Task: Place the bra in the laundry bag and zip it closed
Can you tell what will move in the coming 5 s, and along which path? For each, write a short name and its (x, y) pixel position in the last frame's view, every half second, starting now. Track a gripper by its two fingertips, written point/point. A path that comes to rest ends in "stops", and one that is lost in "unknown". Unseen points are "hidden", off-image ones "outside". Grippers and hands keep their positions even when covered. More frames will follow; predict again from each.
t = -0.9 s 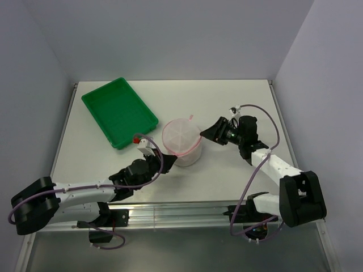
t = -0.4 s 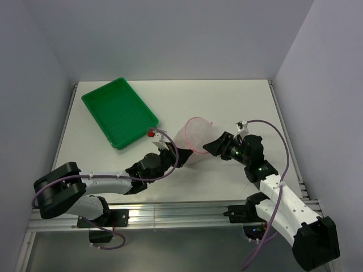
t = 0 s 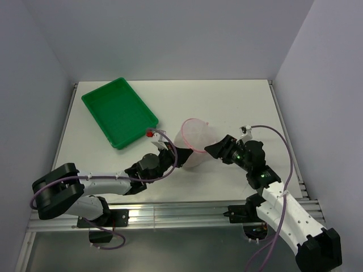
white mesh laundry bag with pink zipper: (195, 143) (193, 144) (190, 147) (186, 144) (185, 145) (186, 148) (186, 148) (185, 147) (177, 148) (184, 150) (185, 151)
robot's left gripper: (192, 149)/(192, 149) (192, 149)/(192, 149) (189, 153)/(189, 153) (173, 154)/(173, 154) (185, 153)/(185, 153) (192, 150)/(192, 150) (193, 151)/(193, 151) (176, 153)/(176, 153) (172, 155)/(172, 155) (190, 151)/(190, 151) (191, 153)/(191, 153)
robot's right gripper: (205, 148)/(213, 151) (199, 148)/(205, 151) (201, 148)/(201, 148) (204, 138)/(204, 138) (205, 127)/(216, 130) (198, 144)/(203, 147) (196, 144)/(196, 144) (200, 138)/(200, 138) (196, 122)/(205, 126) (195, 146)/(202, 147) (195, 144)/(195, 144)

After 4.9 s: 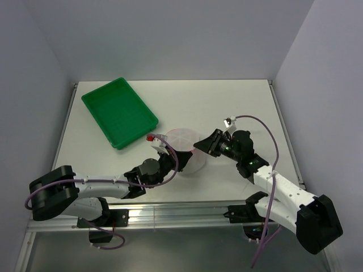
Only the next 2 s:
white mesh laundry bag with pink zipper: (185, 151) (183, 150) (181, 148) (190, 136) (193, 131)
robot's left gripper: (191, 152)/(191, 152) (182, 152)/(182, 152) (167, 154)/(167, 154) (160, 152)/(161, 152) (157, 143)/(169, 143)
robot's right gripper: (195, 144)/(196, 145) (193, 142)/(193, 142) (196, 138)/(196, 138) (203, 130)/(204, 131) (212, 122)/(225, 126)

